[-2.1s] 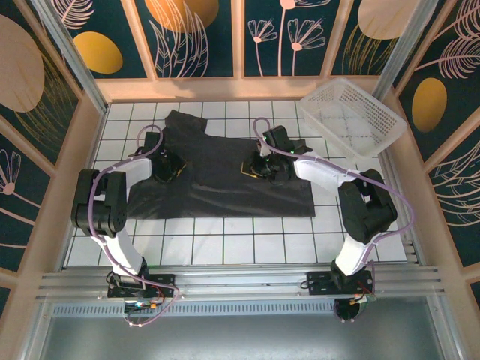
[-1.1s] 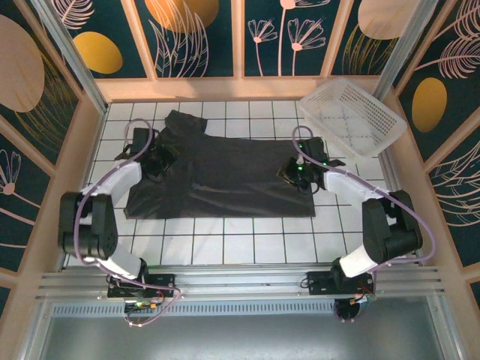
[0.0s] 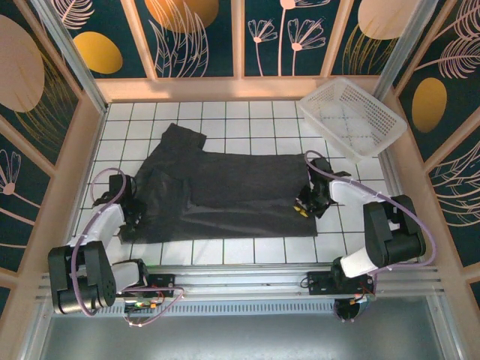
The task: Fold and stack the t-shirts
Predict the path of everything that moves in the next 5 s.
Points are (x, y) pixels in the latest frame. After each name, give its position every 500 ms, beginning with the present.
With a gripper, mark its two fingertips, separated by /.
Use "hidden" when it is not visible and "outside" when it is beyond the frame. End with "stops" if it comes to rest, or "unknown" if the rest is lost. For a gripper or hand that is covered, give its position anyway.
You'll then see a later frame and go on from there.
dark grey t-shirt: (215, 191) (215, 191) (215, 191) (215, 191) (215, 191) (215, 191) (215, 192) (215, 192) (215, 195) (215, 207) (216, 210)
robot's left gripper: (134, 221)/(139, 213) (146, 140)/(152, 134) (154, 124)/(160, 119) (164, 123)/(174, 118) (167, 124)/(170, 123) (173, 127)/(173, 127) (175, 122)/(175, 122) (174, 126)/(174, 126) (154, 147)/(154, 147) (134, 183)/(134, 183) (128, 209)/(128, 209)
robot's right gripper: (298, 208)/(301, 211) (281, 143)/(289, 147) (281, 149)/(289, 153) (284, 154)/(291, 158) (288, 154)/(296, 159) (299, 149)/(307, 155) (300, 154)/(307, 158) (304, 156)/(304, 156) (307, 154)/(307, 154) (313, 173)/(314, 173) (313, 188)/(313, 188)

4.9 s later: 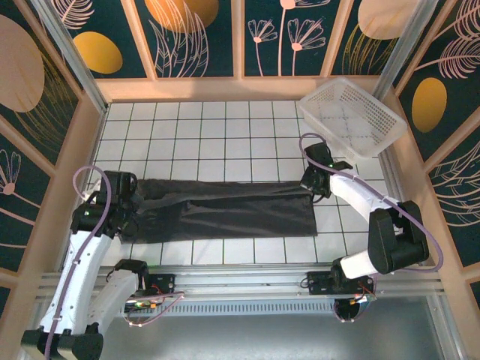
dark grey t-shirt: (216, 210) (216, 211) (215, 212) (215, 211) (215, 174) stops
robot's left gripper: (129, 203)/(129, 203) (131, 231)/(131, 231) (128, 218)/(135, 207) (147, 196)/(150, 191) (148, 161)/(152, 155) (165, 165)/(172, 158) (170, 176)/(177, 171) (182, 180)/(182, 180) (193, 195)/(199, 191) (196, 181)/(197, 180) (196, 190)/(200, 188)
robot's right gripper: (313, 185)/(314, 185) (312, 190)/(318, 194) (302, 187)/(306, 189) (298, 191)/(300, 192) (291, 153)/(296, 156) (264, 145)/(274, 150) (257, 154)/(267, 159) (257, 154)/(267, 159) (256, 154)/(266, 158) (255, 157)/(264, 162) (253, 158)/(263, 163)

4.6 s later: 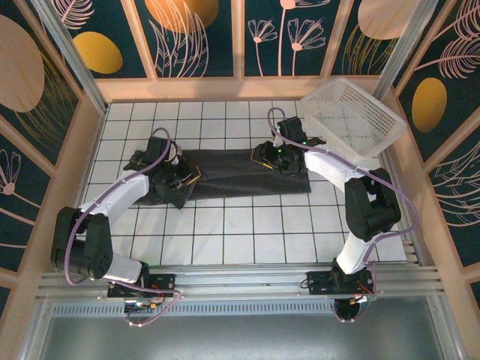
dark grey t-shirt: (215, 175) (215, 175) (215, 175) (215, 175) (215, 175) (214, 174) (214, 174) (213, 174) (210, 173) (217, 171) (242, 177)
robot's left gripper: (198, 176)/(199, 175) (192, 195)/(201, 189) (151, 185)/(155, 181) (152, 189)/(156, 185) (153, 188)/(156, 185) (150, 177)/(150, 177) (145, 161)/(145, 161) (139, 169)/(143, 167) (139, 167)/(145, 162) (168, 161)/(171, 158) (235, 129)/(238, 126)
robot's right gripper: (254, 158)/(263, 162) (253, 158)/(263, 163) (243, 159)/(253, 163) (240, 159)/(249, 163) (240, 159)/(249, 163) (239, 157)/(248, 161) (238, 156)/(247, 160) (251, 160)/(260, 165) (285, 153)/(289, 155) (288, 164)/(291, 165) (258, 224)/(263, 225)

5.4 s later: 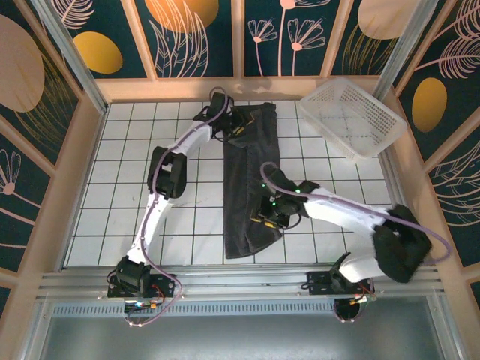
dark grey t-shirt: (251, 180) (251, 180) (251, 181) (250, 183) (251, 174) (251, 156) (251, 155) (251, 153) (251, 151) (250, 152) (241, 170)
robot's left gripper: (243, 127)/(251, 120) (235, 166)/(245, 164) (212, 234)/(225, 233) (218, 253)/(228, 252) (228, 219)/(228, 219) (230, 168)/(230, 168) (217, 166)/(230, 160) (215, 200)/(223, 192) (229, 194)/(229, 194) (228, 183)/(228, 183) (217, 192)/(217, 192)
robot's right gripper: (256, 218)/(266, 223) (275, 235)/(287, 237) (273, 236)/(275, 236) (270, 251)/(271, 251) (271, 221)/(271, 221) (274, 166)/(274, 167) (273, 150)/(287, 156) (276, 192)/(289, 200) (275, 198)/(276, 198) (275, 189)/(275, 190) (274, 200)/(274, 200)

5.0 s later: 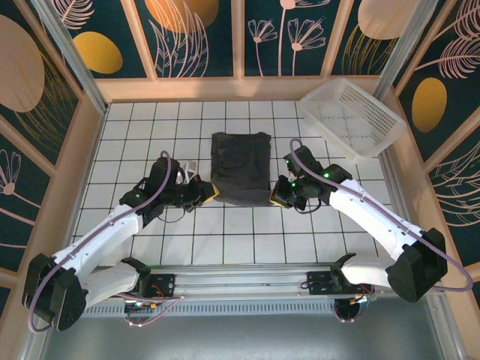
dark grey t-shirt: (241, 170) (241, 164) (241, 155) (239, 155) (233, 151) (216, 144) (195, 136) (157, 131) (141, 128) stops
robot's left gripper: (217, 192)/(217, 192) (215, 165)/(215, 165) (211, 136)/(217, 128) (221, 161)/(228, 149) (253, 177)/(256, 160) (262, 171)/(262, 165) (212, 147)/(212, 146) (158, 143)/(158, 143) (145, 150)/(158, 132) (125, 146)/(149, 129) (118, 181)/(144, 172)
robot's right gripper: (274, 200)/(274, 200) (270, 158)/(270, 158) (259, 119)/(269, 126) (281, 139)/(293, 147) (288, 163)/(298, 172) (295, 162)/(305, 171) (296, 162)/(306, 171) (290, 158)/(299, 167) (281, 144)/(292, 156) (332, 126)/(354, 142) (329, 177)/(354, 186)

